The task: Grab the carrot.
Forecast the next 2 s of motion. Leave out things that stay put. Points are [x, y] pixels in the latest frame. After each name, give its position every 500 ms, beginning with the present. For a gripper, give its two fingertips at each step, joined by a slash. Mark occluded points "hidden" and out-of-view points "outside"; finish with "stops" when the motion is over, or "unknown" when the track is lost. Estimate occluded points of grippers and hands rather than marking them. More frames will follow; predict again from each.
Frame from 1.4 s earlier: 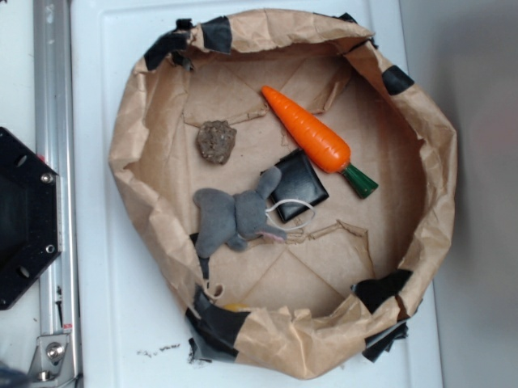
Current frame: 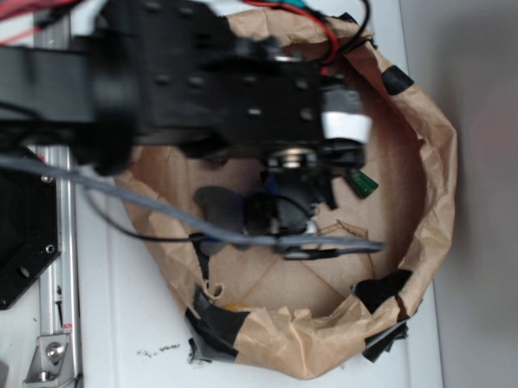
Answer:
orange toy carrot: [316, 139] [320, 139] [319, 134] [287, 154] [267, 166]
black square wallet: [295, 185] [293, 185] [291, 168] [272, 189] [261, 202]
gray plush bunny: [236, 217] [236, 217] [234, 217] [223, 217] [217, 217]
brown rock: [216, 141] [216, 141] [215, 143] [210, 161] [208, 172]
robot's right gripper: [300, 137]/[300, 215] [326, 116]/[340, 189] [327, 114]/[338, 181] [302, 154]/[304, 208] [290, 168]/[300, 240]

